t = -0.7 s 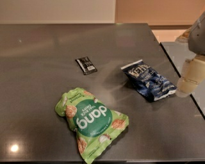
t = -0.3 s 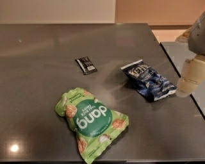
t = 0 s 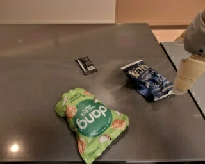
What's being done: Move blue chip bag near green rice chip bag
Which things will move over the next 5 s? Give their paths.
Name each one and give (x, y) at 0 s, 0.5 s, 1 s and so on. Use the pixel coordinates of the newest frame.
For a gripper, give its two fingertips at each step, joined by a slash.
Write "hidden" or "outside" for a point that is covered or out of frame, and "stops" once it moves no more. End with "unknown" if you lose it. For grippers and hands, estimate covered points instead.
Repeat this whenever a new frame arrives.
blue chip bag: (148, 80) (148, 80) (148, 80) (148, 80) (148, 80) (147, 80) (144, 79) (141, 78) (134, 76) (125, 75) (118, 78)
robot gripper: (177, 93)/(176, 43) (173, 94)/(176, 49) (168, 98)/(173, 57) (164, 103)/(170, 64) (160, 106)/(167, 68) (157, 105)/(164, 72) (155, 99)/(160, 76) (153, 93)/(156, 80) (147, 89)/(149, 79) (139, 88)/(141, 78) (132, 91)/(135, 80)

